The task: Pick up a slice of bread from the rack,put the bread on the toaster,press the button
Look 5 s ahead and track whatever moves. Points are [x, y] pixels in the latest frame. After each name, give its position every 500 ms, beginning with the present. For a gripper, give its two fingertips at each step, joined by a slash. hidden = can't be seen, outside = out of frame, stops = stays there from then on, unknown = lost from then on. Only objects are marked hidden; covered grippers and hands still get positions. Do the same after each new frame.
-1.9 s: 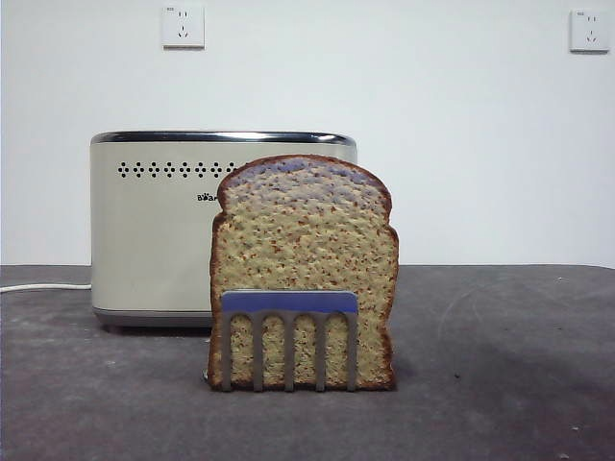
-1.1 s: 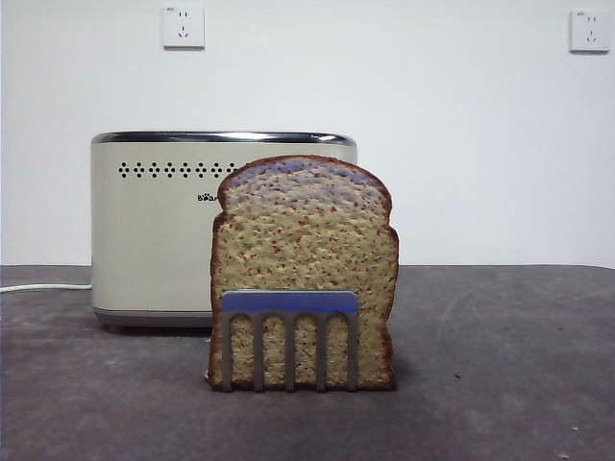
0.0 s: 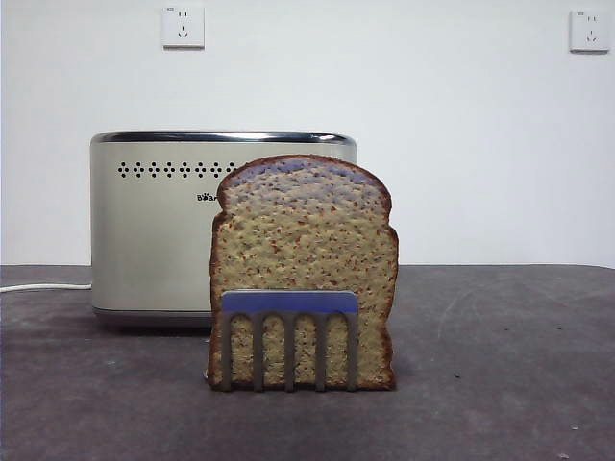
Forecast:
slice of bread: [304, 274] [304, 274] [304, 274] [304, 274] [321, 202] [276, 60] [214, 25] [219, 81] [226, 152] [214, 157] [213, 157]
left gripper: outside [208, 6]/[213, 3] [311, 166]/[312, 157] [307, 179]/[309, 173] [318, 111]/[320, 107] outside outside outside [232, 99]/[234, 96] [220, 57]/[230, 53] outside
right gripper: outside outside outside outside outside outside outside outside [602, 5]/[596, 0] [502, 32]/[497, 24] [396, 114]/[393, 109]

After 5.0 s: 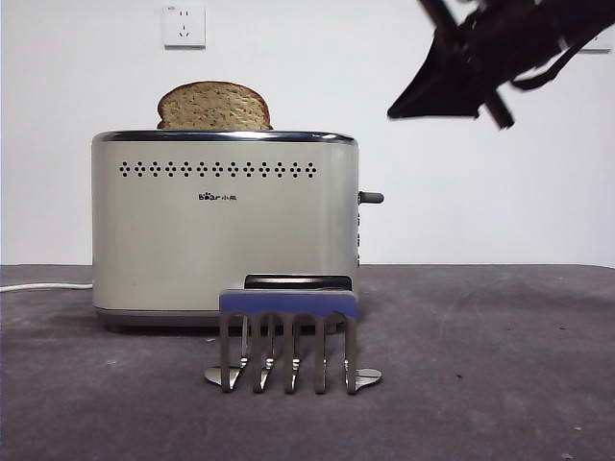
slice of bread: [213, 157] [213, 163] [212, 191] [212, 198] [213, 165] [212, 154] stops
gray toaster lever: [370, 198] [370, 204] [370, 231] [369, 241] [370, 209] [370, 196] stops
right gripper: [391, 117]/[388, 112] [375, 178]/[373, 174] [369, 224]/[366, 220] [361, 233]/[359, 229] [371, 193]/[369, 189] outside outside outside outside outside outside

